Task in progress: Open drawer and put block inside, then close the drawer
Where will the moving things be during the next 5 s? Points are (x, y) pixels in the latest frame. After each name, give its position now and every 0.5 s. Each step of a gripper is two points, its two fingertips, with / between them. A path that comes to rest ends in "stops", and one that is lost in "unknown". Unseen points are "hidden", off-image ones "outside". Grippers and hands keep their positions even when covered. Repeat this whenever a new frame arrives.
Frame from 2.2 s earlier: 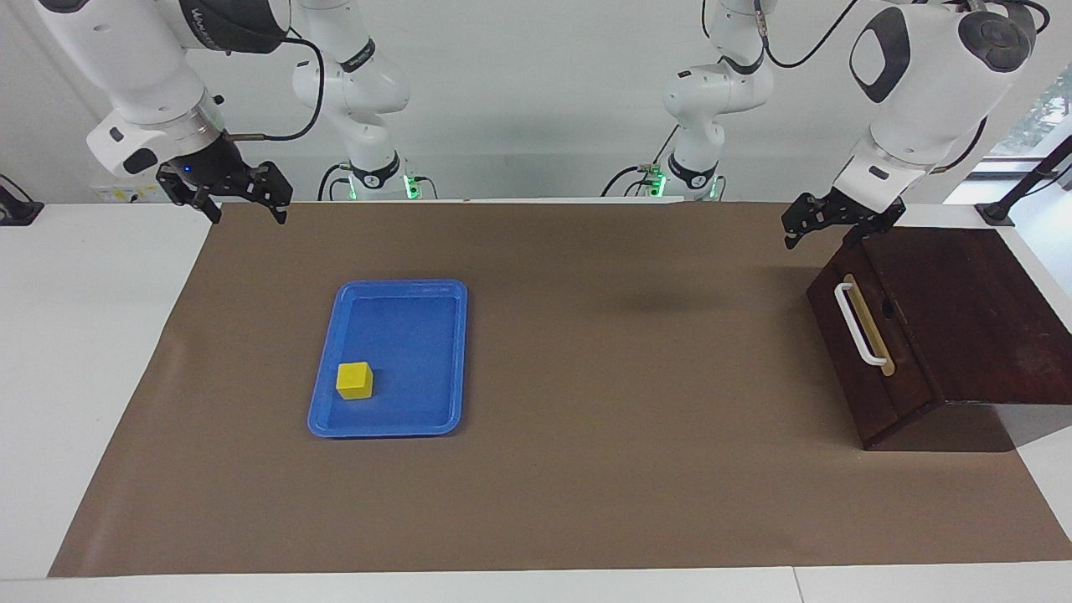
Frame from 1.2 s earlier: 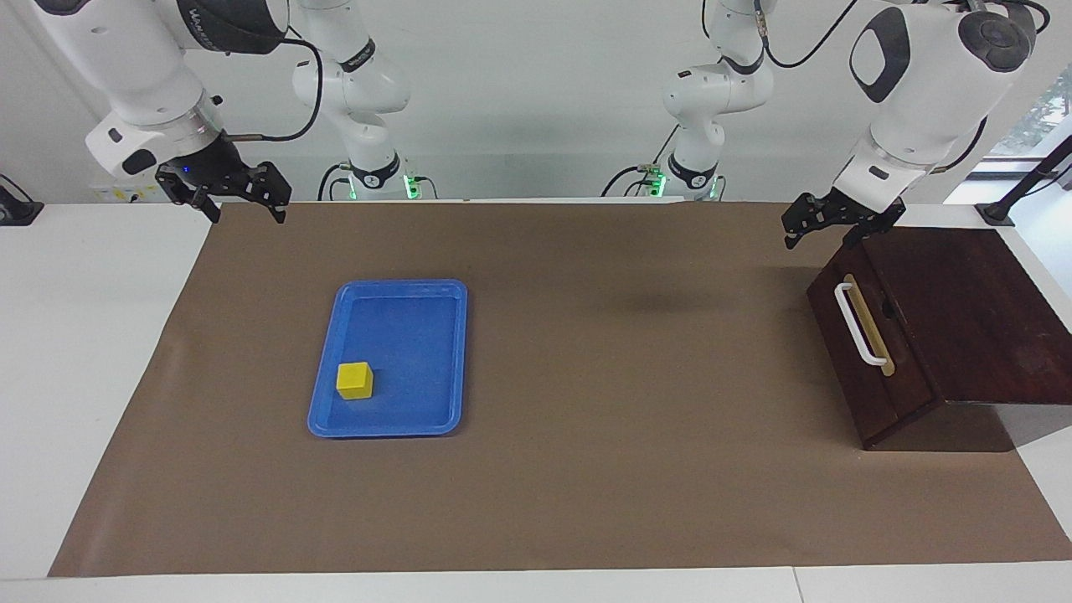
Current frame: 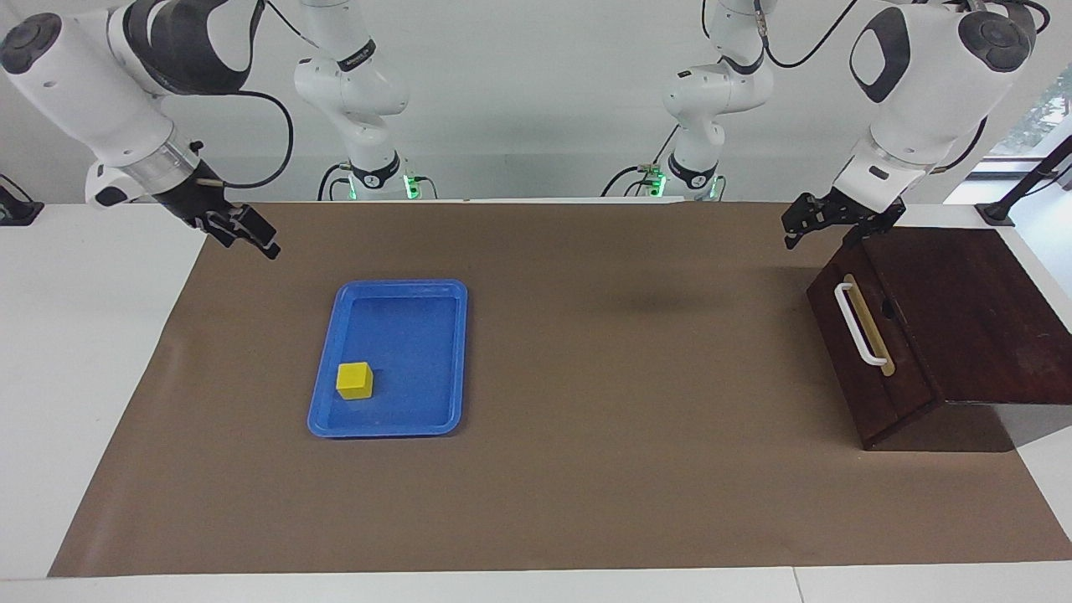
yellow block: (355, 380) (355, 380) (355, 380) (355, 380) (355, 380) (355, 380) (355, 380) (355, 380) (355, 384) (356, 369) (357, 346)
robot's right gripper: (231, 243)/(274, 253) (285, 300)/(292, 332) (309, 328)/(309, 369) (325, 345)/(324, 387) (332, 361)/(331, 403) (340, 366)/(340, 409) (341, 366)/(341, 409) (342, 366)/(342, 408) (347, 375)/(347, 400) (350, 374)/(349, 400) (348, 334)/(349, 361)

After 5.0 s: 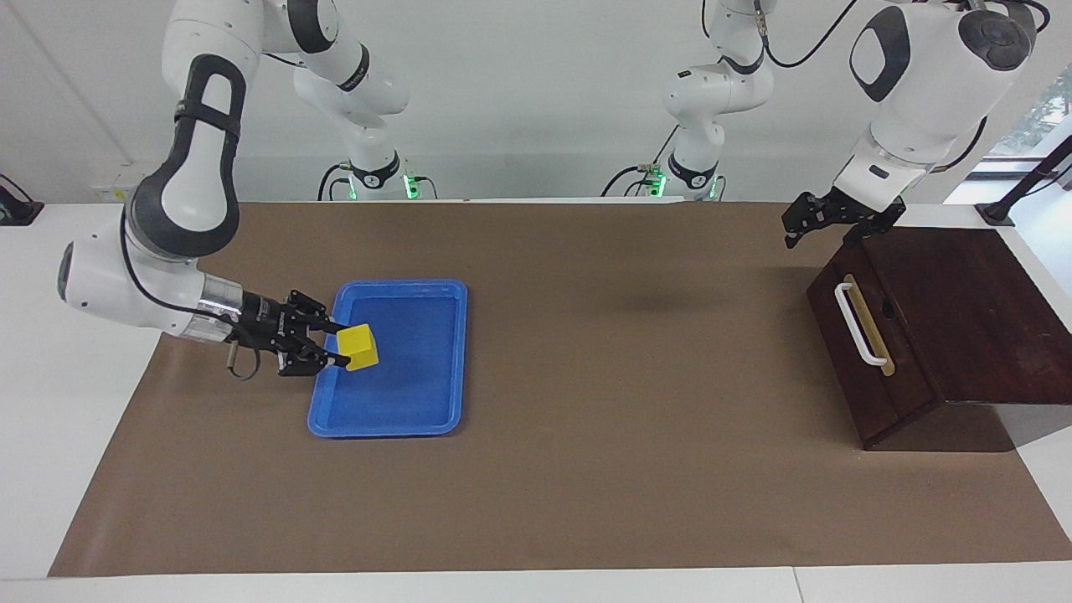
yellow block: (357, 347) (367, 291) stops
wooden drawer with white handle: (926, 332) (926, 332) (926, 332) (926, 332) (926, 332) (926, 332) (926, 332) (926, 332) (926, 332) (915, 332) (880, 333)
robot's left gripper: (792, 244)/(846, 244) (793, 242)/(847, 242) (793, 242)/(847, 242) (774, 241)/(829, 243) (775, 257)/(832, 258) (773, 281)/(832, 276) (776, 316)/(832, 307) (798, 329)/(852, 318) (804, 337)/(857, 327) (800, 342)/(853, 334) (752, 344)/(804, 340)
robot's right gripper: (348, 336)/(349, 362) (357, 279)/(358, 305) stops

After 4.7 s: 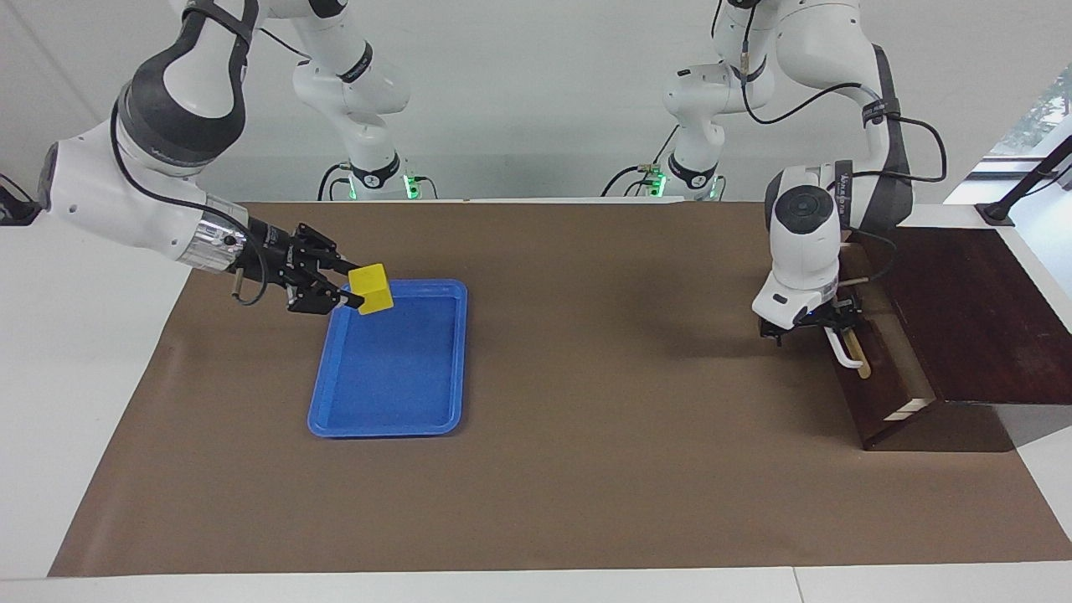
yellow block: (370, 288) (370, 288) (371, 288) (403, 293) (474, 297) (549, 300) (570, 298) stops
wooden drawer with white handle: (905, 332) (863, 333) stops
robot's left gripper: (783, 344)/(836, 337) (741, 343)/(794, 341) (739, 340)/(792, 336) (688, 304)/(741, 287) (608, 303)/(632, 266) (595, 309)/(592, 265) (602, 326)/(594, 280) (592, 317)/(587, 272) (579, 306)/(577, 260) (581, 307)/(579, 266) (582, 307)/(580, 281)
robot's right gripper: (360, 276)/(362, 302) (360, 276)/(362, 302) (360, 276)/(361, 302) (364, 276)/(366, 302) (469, 285)/(468, 313) (545, 287)/(543, 314) (565, 280)/(564, 307) stops

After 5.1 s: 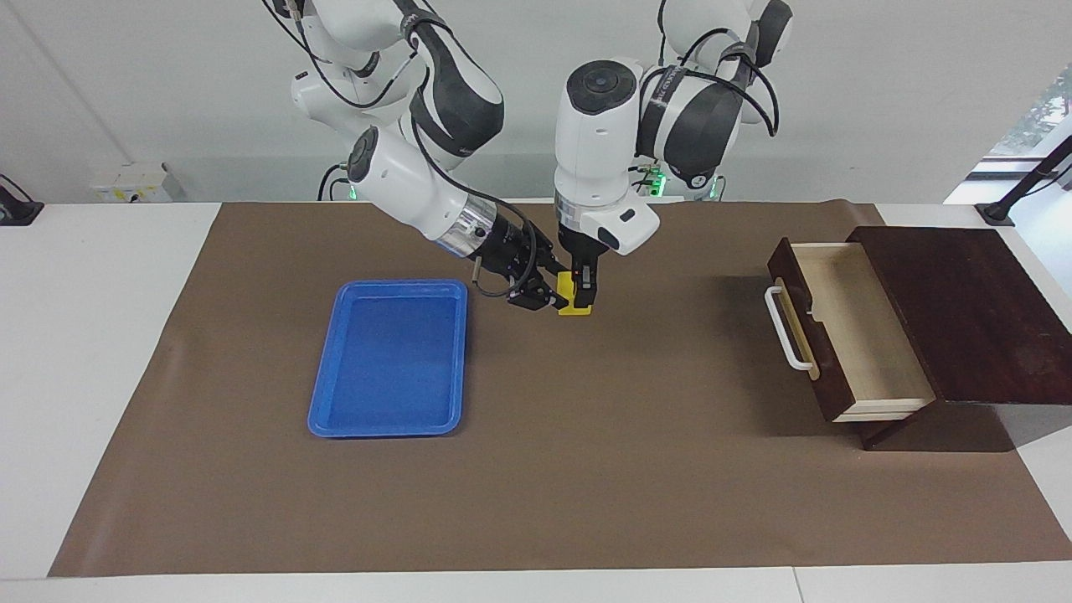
yellow block: (574, 293) (580, 296) (607, 304) (718, 316) (834, 306) (861, 324) (847, 335) stops
robot's left gripper: (582, 307)/(580, 281) (584, 308)/(582, 282) (615, 318)/(611, 291) (736, 329)/(727, 300) (856, 318)/(845, 289) (880, 338)/(869, 310) (859, 347)/(849, 321) (847, 350)/(837, 324) (857, 351)/(840, 308) (815, 330)/(805, 284) (794, 331)/(786, 287)
robot's right gripper: (566, 278)/(564, 304) (565, 274)/(562, 307) (520, 277)/(507, 327) (394, 285)/(381, 333) (296, 268)/(323, 295) (215, 228)/(273, 232) (195, 206)/(260, 205) (215, 224)/(275, 225) stops

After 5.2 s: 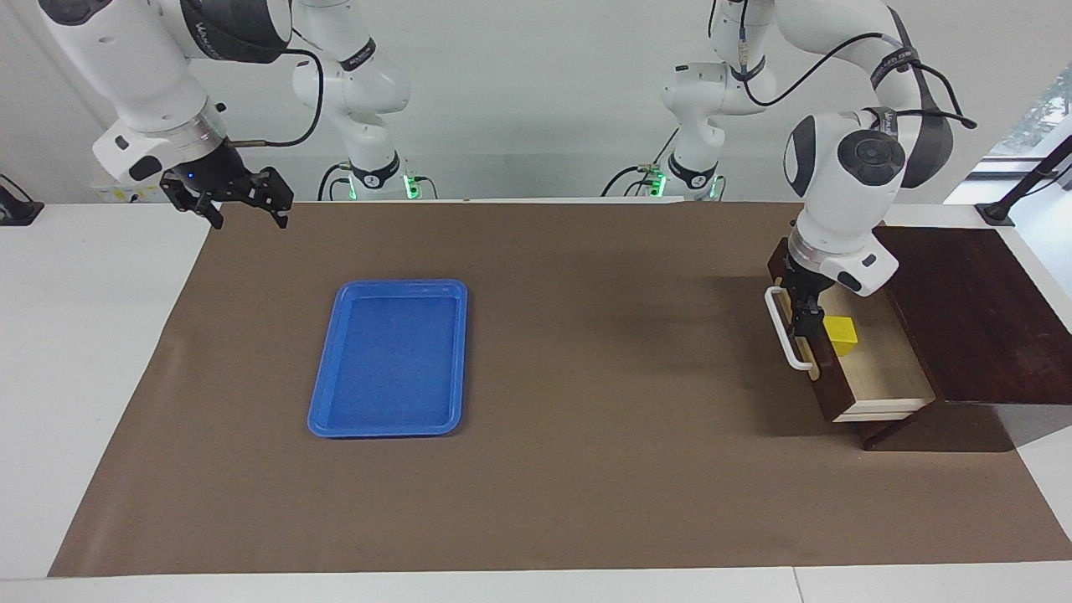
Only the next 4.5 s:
wooden drawer with white handle: (856, 333) (863, 332) (892, 331) (919, 332) stops
robot's left gripper: (795, 334)/(787, 290) (804, 338)/(798, 295) (840, 339)/(834, 297) (880, 337)/(873, 295) (877, 336)/(873, 294) (836, 292)/(852, 256) (816, 256)/(860, 238) (808, 252)/(855, 238) (784, 249)/(835, 243) (771, 241)/(824, 242)

